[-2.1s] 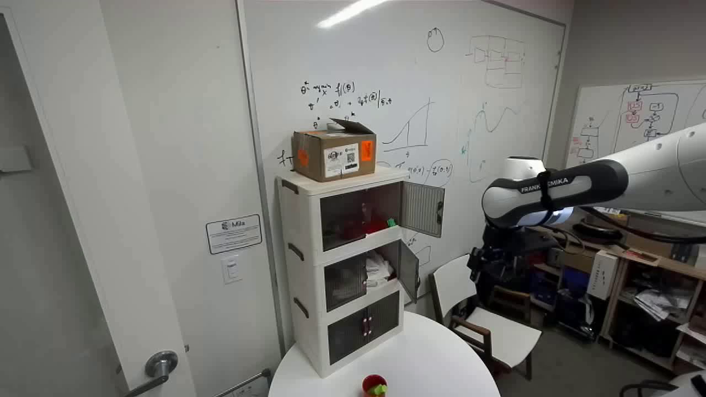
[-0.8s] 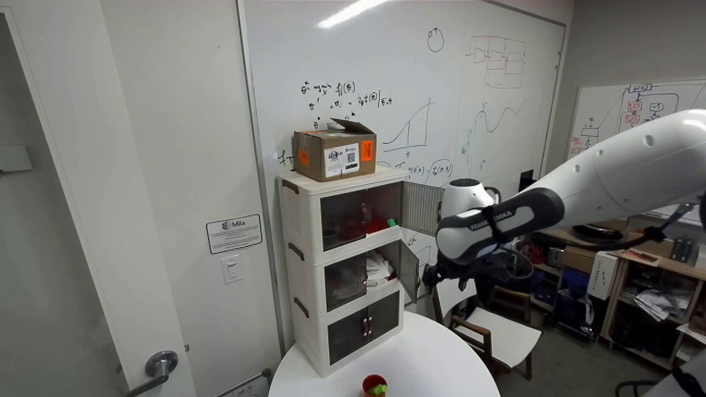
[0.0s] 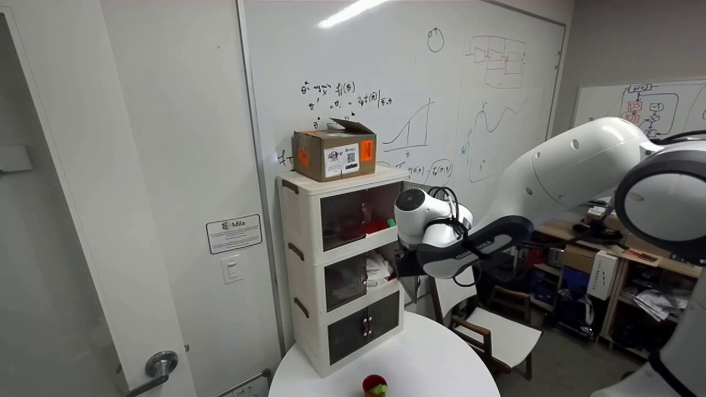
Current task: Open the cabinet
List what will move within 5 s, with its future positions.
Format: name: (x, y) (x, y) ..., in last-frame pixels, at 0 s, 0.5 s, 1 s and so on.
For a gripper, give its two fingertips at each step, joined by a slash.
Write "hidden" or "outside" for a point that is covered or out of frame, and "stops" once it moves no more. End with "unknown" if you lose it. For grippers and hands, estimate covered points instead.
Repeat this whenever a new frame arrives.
gripper: (433, 265)/(406, 267) (421, 256)/(396, 258) (389, 299)/(366, 300) (380, 306)/(357, 306) (384, 311)/(361, 310) (383, 297)/(361, 295) (389, 283)/(368, 280) (387, 281)/(366, 279) stops

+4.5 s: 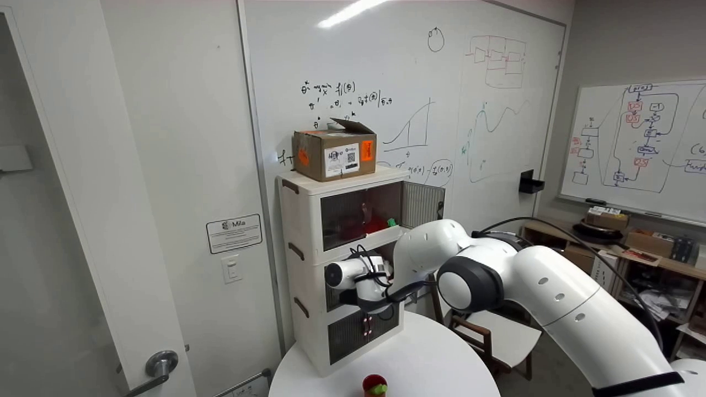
gripper: (382, 276)/(362, 274) (383, 278)/(364, 276) (378, 277)/(365, 276) (368, 278)/(366, 278) (366, 282)/(365, 282) (364, 298)/(364, 298) (367, 306)/(356, 307) (369, 289)/(347, 295) (380, 271)/(359, 283) (383, 260)/(364, 273) (383, 261)/(363, 273)

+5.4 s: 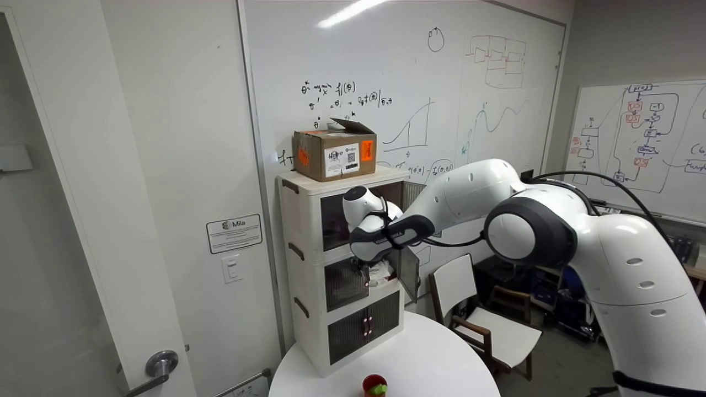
dark translucent cabinet door: (345, 282) (345, 282) (345, 282) (345, 282) (345, 282) (346, 283) (346, 283) (349, 287) (348, 293) (344, 299) (336, 304)
gripper: (381, 260)/(363, 274) (385, 255)/(369, 271) (385, 253)/(370, 268) (378, 252)/(364, 267) (370, 255)/(359, 271) (369, 255)/(360, 271) (372, 258)/(364, 274) (379, 273)/(371, 288) (379, 284)/(368, 299) (366, 275)/(353, 290) (364, 250)/(348, 264)

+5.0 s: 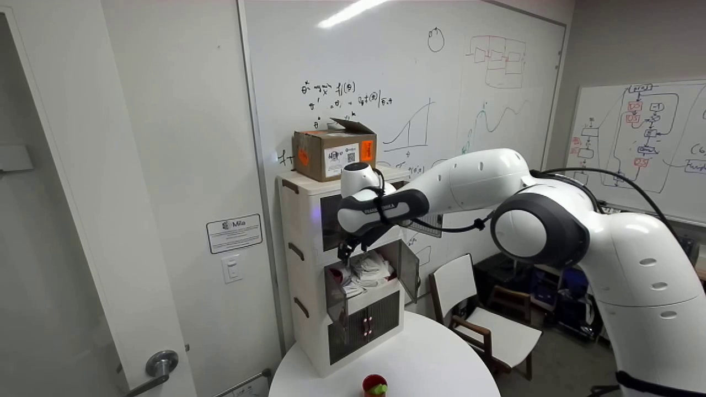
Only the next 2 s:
gripper: (364, 250)/(348, 264) (400, 243)/(381, 253) (420, 259)/(401, 267) (429, 277)/(412, 290) (430, 277)/(413, 290)

